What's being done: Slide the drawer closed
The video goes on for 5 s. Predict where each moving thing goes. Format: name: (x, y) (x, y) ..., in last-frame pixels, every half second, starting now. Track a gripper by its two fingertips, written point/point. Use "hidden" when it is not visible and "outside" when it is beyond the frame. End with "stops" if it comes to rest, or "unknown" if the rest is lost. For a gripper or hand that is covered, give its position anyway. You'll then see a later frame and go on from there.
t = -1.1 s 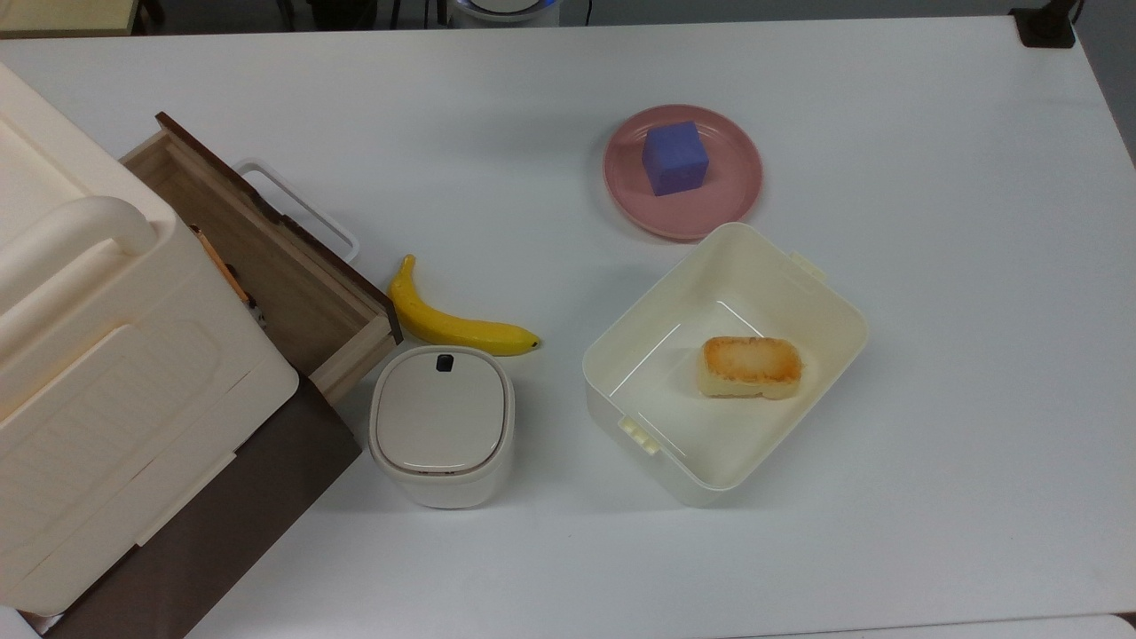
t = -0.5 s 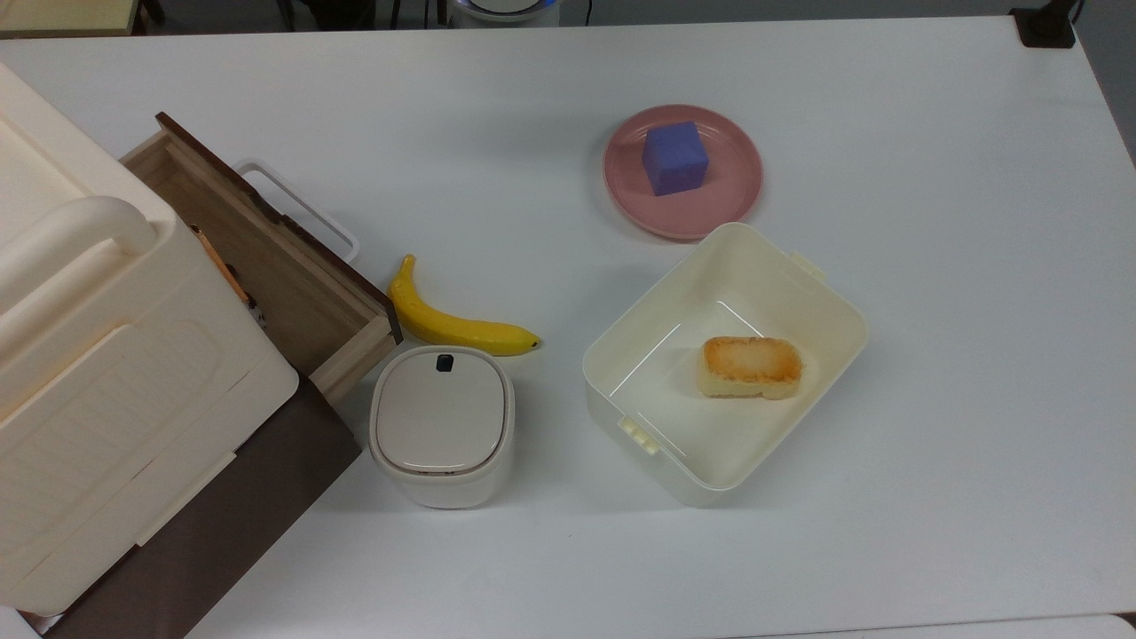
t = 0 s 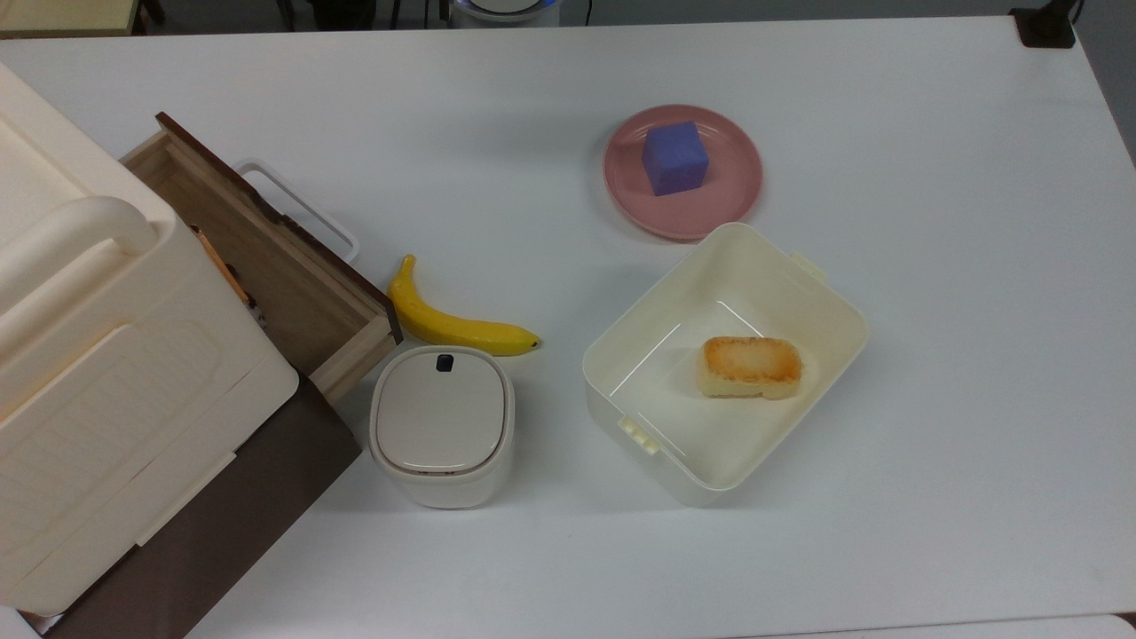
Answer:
brown wooden drawer with white handle: (227, 284) (227, 284) (227, 284) (227, 284) (227, 284) (227, 284) (226, 285) (216, 292) (175, 325) (139, 353) (140, 353)
black robot gripper: outside outside outside outside (371, 49)/(378, 51) (355, 154)/(364, 158) (354, 203)/(362, 207) (318, 238)/(327, 242) (265, 261)/(274, 264) (226, 269)/(235, 273) (222, 268)/(231, 272)

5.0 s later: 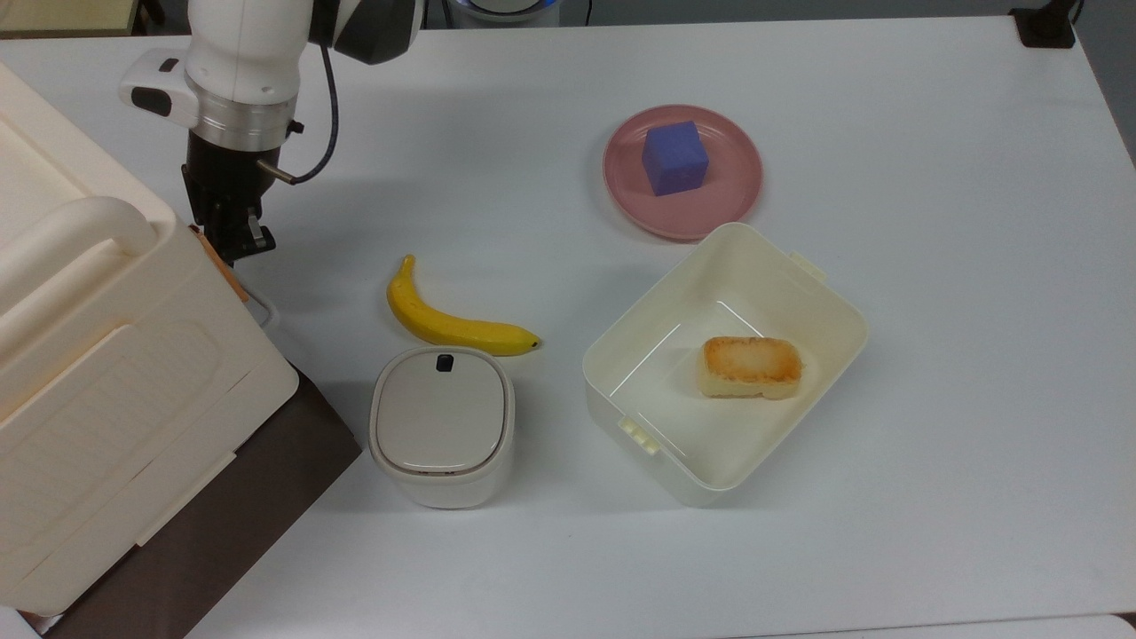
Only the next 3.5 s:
black robot gripper: (222, 268)/(231, 272) (289, 229)/(298, 233) (335, 119)/(344, 122) outside outside outside outside outside

